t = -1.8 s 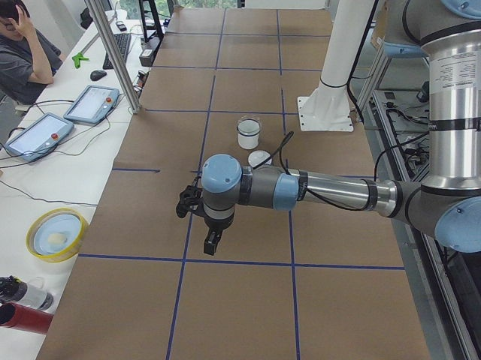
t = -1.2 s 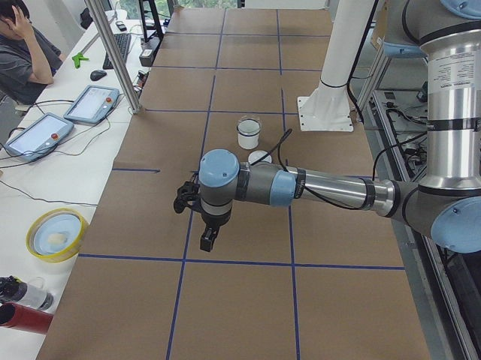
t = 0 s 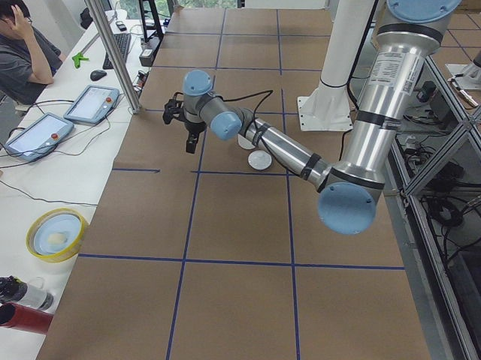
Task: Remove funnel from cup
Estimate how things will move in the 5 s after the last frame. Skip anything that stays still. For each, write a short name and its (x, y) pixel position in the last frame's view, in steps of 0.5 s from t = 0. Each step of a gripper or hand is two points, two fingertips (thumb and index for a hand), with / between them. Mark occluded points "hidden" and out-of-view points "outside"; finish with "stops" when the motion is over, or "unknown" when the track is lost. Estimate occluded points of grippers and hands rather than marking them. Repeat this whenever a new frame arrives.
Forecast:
clear glass funnel: hidden (249, 124) (249, 124) (249, 124) (248, 121) (248, 117) (226, 120) (197, 124) (177, 130) (174, 139) (172, 147)
robot's left gripper: (192, 154)/(199, 135) (229, 117)/(229, 100) (249, 119)/(247, 105) (253, 125)/(251, 112) (252, 122)/(252, 117) (249, 112)/(249, 112) (229, 92)/(229, 91) (189, 99)/(188, 98) (166, 123)/(166, 122) (162, 135)/(161, 134) (168, 140)/(159, 125)

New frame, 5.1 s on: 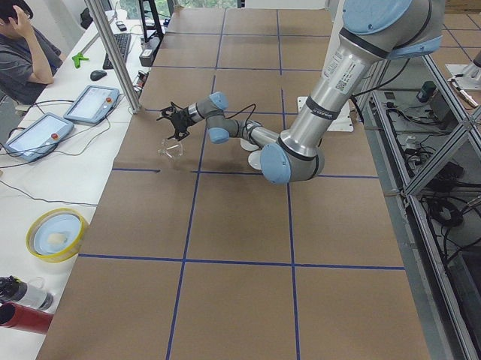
white round lid: (259, 160) (259, 160) (259, 160) (259, 160) (259, 160) (259, 160) (259, 160) (259, 160) (259, 160) (259, 155) (259, 148)
person's hand: (9, 20)/(14, 7) (5, 22)/(8, 10) (3, 23)/(6, 12) (6, 21)/(11, 13) (8, 21)/(15, 15) (10, 29)/(8, 20) (11, 31)/(10, 23) (13, 33)/(12, 26) stops
robot's left gripper: (169, 138)/(159, 122) (189, 133)/(184, 115) (214, 129)/(214, 113) (240, 144)/(244, 128) (257, 156)/(260, 142) (254, 159)/(257, 146) (256, 162)/(259, 151) (257, 163)/(260, 151) (259, 162)/(262, 151) (260, 159)/(261, 154) (260, 150)/(262, 144)

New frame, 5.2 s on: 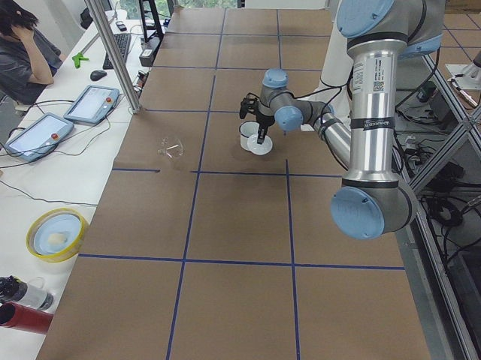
white round lid: (259, 145) (250, 129) (248, 127) (247, 127) (248, 126) (250, 126) (251, 128) (251, 128) (251, 128) hidden hidden
robot's left gripper: (260, 142)/(261, 136) (250, 128)/(252, 122) (245, 127)/(246, 121) (246, 127)/(247, 121) (250, 126)/(251, 121) (251, 126)/(252, 121) (251, 127)/(252, 121) (251, 127)/(252, 122) (248, 128)/(251, 114) (217, 141)/(226, 126) (199, 209)/(210, 189)

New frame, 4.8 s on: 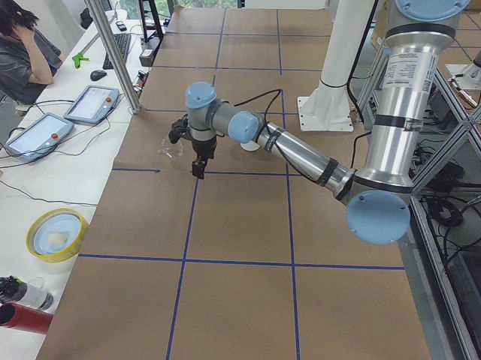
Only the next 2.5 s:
person's hand: (15, 33)/(14, 26) (17, 33)/(16, 26) (18, 33)/(18, 25) (24, 32)/(24, 23) (29, 31)/(30, 22) (31, 30)/(32, 21)
robot's left gripper: (202, 179)/(211, 160) (207, 257)/(217, 232) (215, 281)/(223, 252) (212, 278)/(220, 249) stops

